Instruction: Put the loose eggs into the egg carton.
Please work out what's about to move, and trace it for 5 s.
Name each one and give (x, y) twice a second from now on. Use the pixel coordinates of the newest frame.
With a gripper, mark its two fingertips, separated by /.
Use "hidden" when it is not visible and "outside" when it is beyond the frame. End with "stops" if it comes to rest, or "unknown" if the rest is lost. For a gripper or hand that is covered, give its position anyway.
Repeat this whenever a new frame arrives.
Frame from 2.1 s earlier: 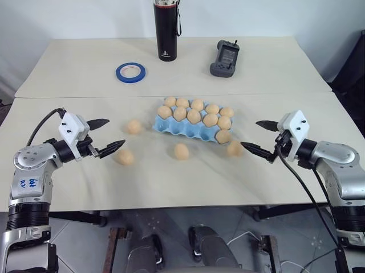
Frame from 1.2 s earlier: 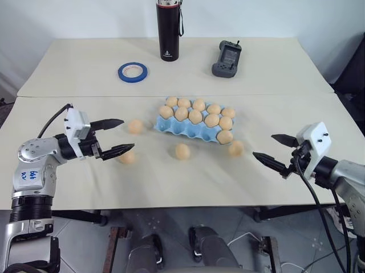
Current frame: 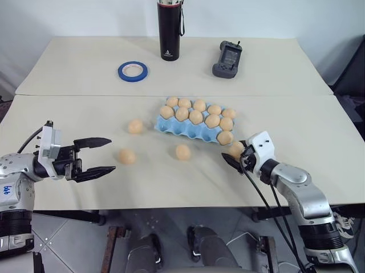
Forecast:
brown egg: (237, 150) (229, 145) (220, 139) (210, 132) stops
brown egg: (183, 152) (183, 152) (183, 152) (183, 152) (184, 152) (184, 149) (184, 137) (184, 126) (188, 119) (193, 130) (193, 131)
left gripper: (112, 141)/(116, 167) (113, 139)/(118, 165) (115, 137)/(120, 163) (116, 135)/(122, 162) (112, 133)/(119, 160) (108, 132)/(116, 159) (107, 133)/(115, 160) (105, 135)/(114, 161) (105, 135)/(114, 161) (102, 134)/(112, 160) (79, 138)/(97, 160)
right gripper: (237, 141)/(221, 153) (232, 136)/(217, 147) (224, 126)/(208, 140) (216, 117)/(200, 133) (213, 130)/(199, 150) (206, 144)/(195, 165) (198, 131)/(188, 148) (190, 118)/(180, 132) (189, 111)/(179, 122) (198, 114)/(185, 135) (220, 121)/(209, 145)

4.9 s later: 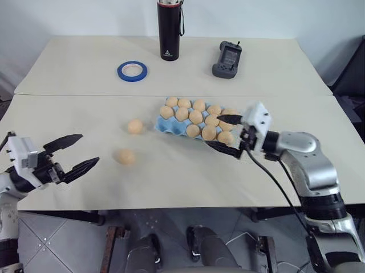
brown egg: (209, 133) (208, 133) (209, 133) (212, 133) (213, 133) (212, 133) (213, 133) (214, 133) stops
brown egg: (193, 131) (193, 130) (193, 130) (196, 131) (197, 131) (196, 131) (197, 130) (198, 130) stops
brown egg: (126, 156) (127, 156) (128, 155) (134, 151) (144, 144) (152, 149) (152, 148) (149, 148) (153, 146) (165, 139) (180, 128)
brown egg: (135, 126) (135, 126) (136, 126) (139, 126) (140, 125) (140, 126) (141, 125) (142, 125) (142, 125) (144, 125) (146, 125)
left gripper: (83, 135)/(99, 158) (66, 148)/(87, 168) (102, 142)/(124, 157) (121, 148)/(135, 157) (137, 150)/(139, 151) (137, 147)/(144, 152) (126, 146)/(144, 160) (141, 136)/(160, 151) (152, 135)/(170, 149) (166, 129)/(181, 141) (181, 119)/(194, 129)
right gripper: (217, 117)/(205, 141) (233, 136)/(226, 161) (233, 134)/(225, 159) (231, 133)/(223, 157) (230, 133)/(222, 157) (231, 133)/(223, 157) (232, 133)/(223, 156) (232, 135)/(224, 159) (238, 142)/(231, 167) (242, 144)/(234, 169) (247, 146)/(237, 170)

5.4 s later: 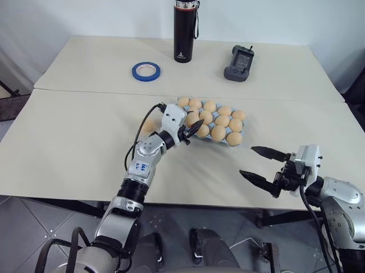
brown egg: (192, 119) (190, 123) (187, 126) stops
brown egg: (148, 125) (147, 125) (146, 124) (145, 124) (146, 124) (147, 123) (145, 122) (161, 114) (170, 113) (171, 118) (173, 122)
left gripper: (193, 111)/(204, 119) (184, 127)/(196, 141) (171, 147)/(185, 165) (127, 146)/(143, 163) (122, 124)/(140, 139) (134, 110)/(150, 121) (142, 117)/(153, 123) (160, 108)/(169, 117) (163, 109)/(173, 121) (148, 119)/(158, 134) (134, 129)/(144, 148)
right gripper: (251, 148)/(239, 171) (251, 149)/(240, 172) (252, 151)/(241, 174) (251, 148)/(241, 171) (248, 143)/(238, 167) (247, 142)/(237, 166) (247, 144)/(236, 166) (248, 144)/(236, 166) (246, 143)/(235, 165) (243, 138)/(233, 161) (239, 133)/(231, 156)

